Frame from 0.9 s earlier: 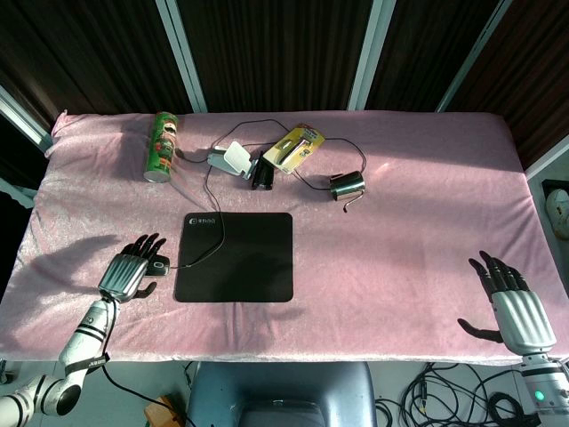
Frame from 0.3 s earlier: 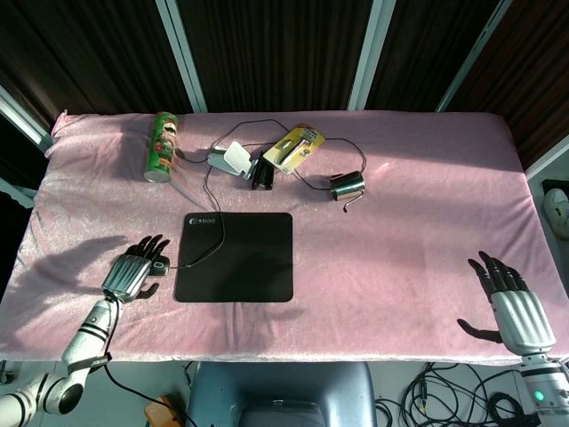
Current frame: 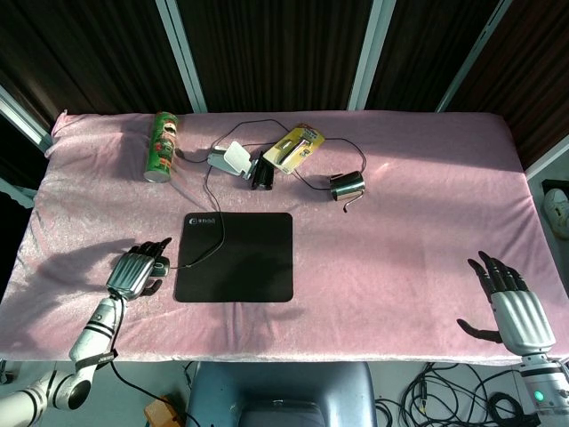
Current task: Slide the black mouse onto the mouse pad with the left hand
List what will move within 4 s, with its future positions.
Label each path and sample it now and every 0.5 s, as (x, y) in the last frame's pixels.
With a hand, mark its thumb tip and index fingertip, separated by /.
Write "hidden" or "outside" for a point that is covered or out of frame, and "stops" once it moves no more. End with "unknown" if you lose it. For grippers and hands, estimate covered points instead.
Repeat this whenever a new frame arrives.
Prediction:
black wired mouse: (148, 265) (162, 268) (218, 281) (237, 283) (243, 285) (239, 287) stops
left robot hand: (160, 282)/(171, 239) (173, 281)/(175, 255) (229, 295)/(236, 271) (249, 296)/(257, 274) (257, 297)/(268, 273) (251, 302)/(271, 263) (235, 294)/(254, 257) (146, 291)/(163, 246) (118, 309)/(130, 263)
right robot hand: (458, 320)/(469, 260) (458, 320)/(469, 260) (458, 322)/(468, 261) (457, 323)/(465, 262) (456, 324)/(463, 263) (455, 325)/(462, 263) (453, 325)/(461, 264) (454, 324)/(461, 264) (449, 328)/(453, 268)

